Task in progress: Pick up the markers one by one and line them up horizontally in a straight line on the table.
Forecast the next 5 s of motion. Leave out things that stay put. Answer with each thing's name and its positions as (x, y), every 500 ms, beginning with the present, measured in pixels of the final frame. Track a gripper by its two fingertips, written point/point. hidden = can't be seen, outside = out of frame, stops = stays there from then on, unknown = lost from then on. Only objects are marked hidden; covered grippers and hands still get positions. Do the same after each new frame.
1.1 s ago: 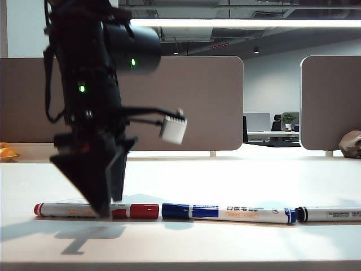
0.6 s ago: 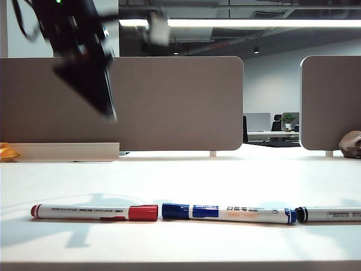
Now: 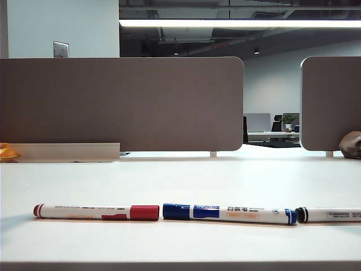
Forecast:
robot's left gripper: outside outside outside outside (16, 79)/(17, 78) (25, 101)/(26, 101) (20, 105)/(21, 105) (18, 105)/(20, 105) (18, 105)/(19, 105) (12, 90)/(14, 90) outside
robot's right gripper: outside outside outside outside outside (315, 63)/(316, 64) (315, 95)/(316, 96) (320, 118)/(322, 118) (320, 118)/(322, 118) (331, 86)/(332, 87) outside

